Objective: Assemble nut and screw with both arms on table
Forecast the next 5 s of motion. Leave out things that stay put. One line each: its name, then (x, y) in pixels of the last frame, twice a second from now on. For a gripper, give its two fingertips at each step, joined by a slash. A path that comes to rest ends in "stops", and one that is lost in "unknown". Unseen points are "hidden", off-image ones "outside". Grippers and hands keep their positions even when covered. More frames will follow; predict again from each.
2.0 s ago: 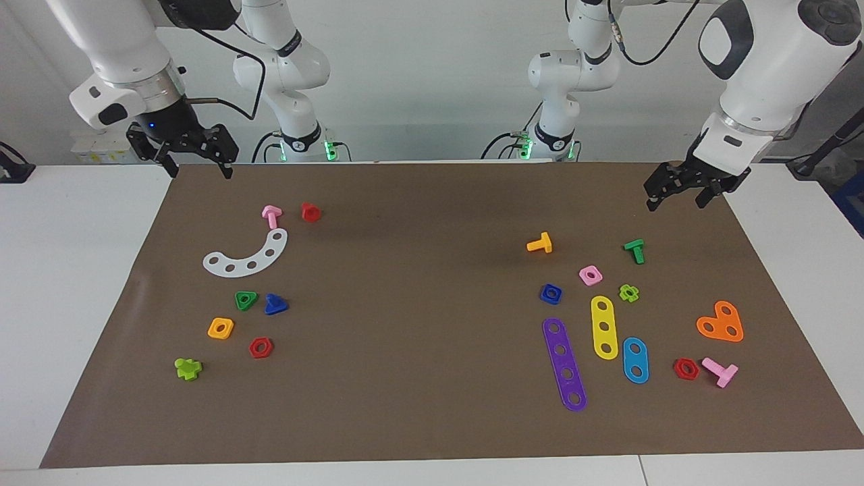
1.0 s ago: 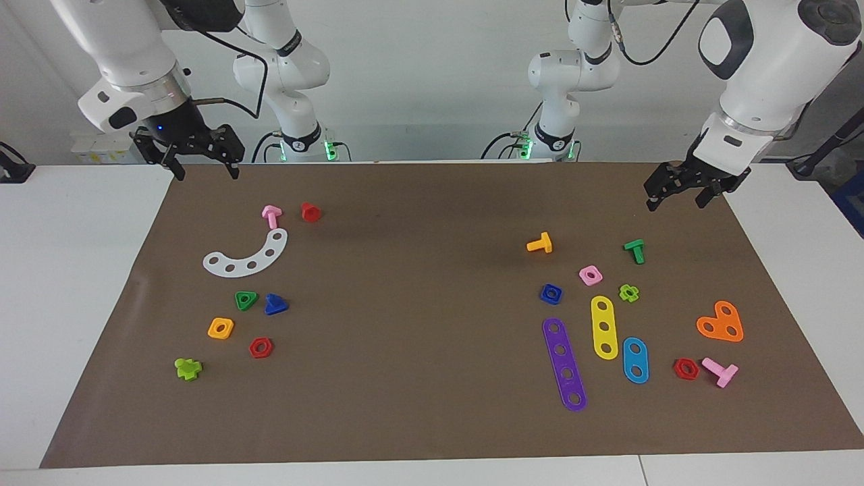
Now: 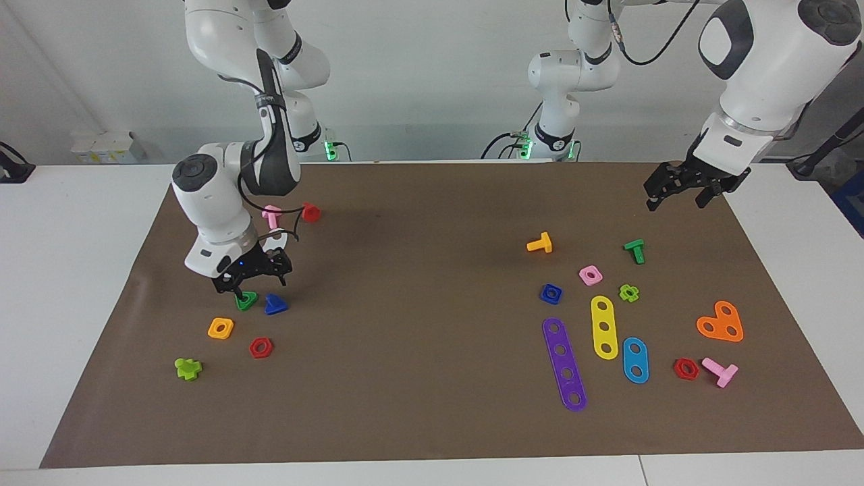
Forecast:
blue triangular-head screw: (275, 304) (275, 304) (275, 304) (275, 304) (287, 304) (343, 297) (417, 286) (432, 290) (432, 296) stops
robot's left gripper: (655, 206)/(700, 203) (655, 206)/(700, 203) (655, 206)/(700, 203) (655, 206)/(700, 203) (655, 206)/(700, 203) (654, 207)/(699, 203) (652, 208)/(697, 204) (619, 231)/(664, 230) (577, 262)/(618, 269) (554, 282)/(591, 292) (539, 284)/(572, 298)
robot's right gripper: (241, 295)/(281, 284) (254, 308)/(285, 298) (263, 308)/(286, 300) (271, 307)/(279, 304) (272, 308)/(279, 306) (345, 295)/(353, 294) (425, 282)/(433, 281) (427, 292)/(435, 292) (417, 297)/(444, 294) (325, 268)/(370, 271) (224, 217)/(272, 221)

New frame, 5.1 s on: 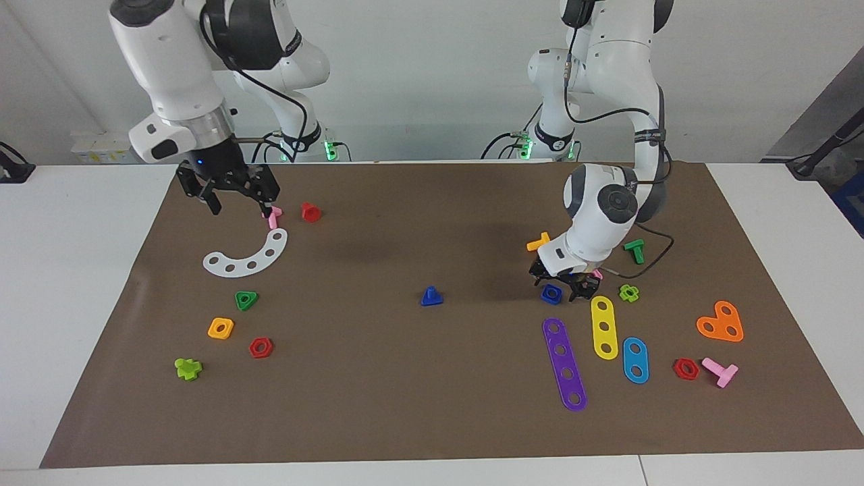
blue square nut: (551, 293) (551, 293) (551, 293) (549, 293) (547, 293) (502, 286) (454, 283) (437, 282) (434, 284) stops
robot's left gripper: (538, 283)/(569, 297) (535, 284)/(564, 298) (537, 285)/(562, 298) (542, 288)/(559, 296) (540, 291)/(558, 297) (489, 284)/(508, 286) (443, 281)/(462, 283) (426, 281)/(445, 282) (423, 285)/(442, 286) stops
robot's right gripper: (206, 198)/(254, 201) (184, 172)/(234, 174) stops

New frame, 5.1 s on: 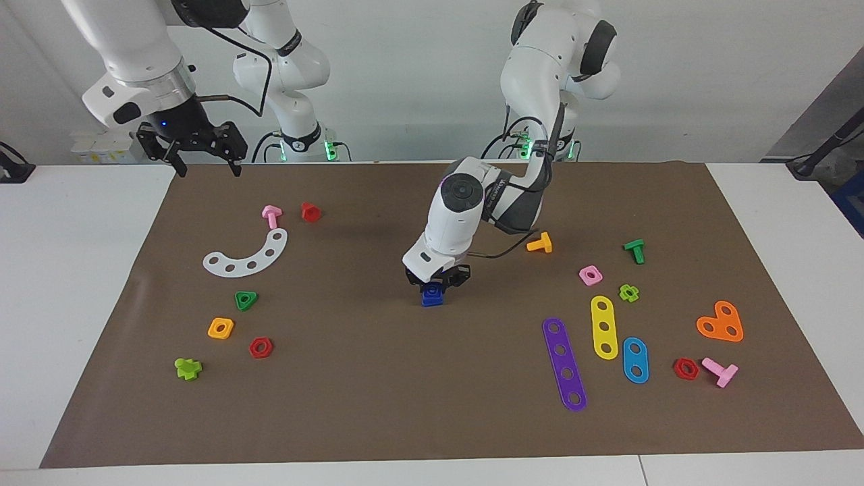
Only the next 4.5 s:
robot's left gripper: (422, 290)/(441, 291) (423, 294)/(441, 295) (415, 293)/(451, 295) (482, 307)/(522, 304) (636, 279)/(681, 283) (658, 225)/(704, 230) (654, 182)/(702, 182) (654, 181)/(702, 179) (658, 185)/(706, 183) (642, 182)/(692, 181)

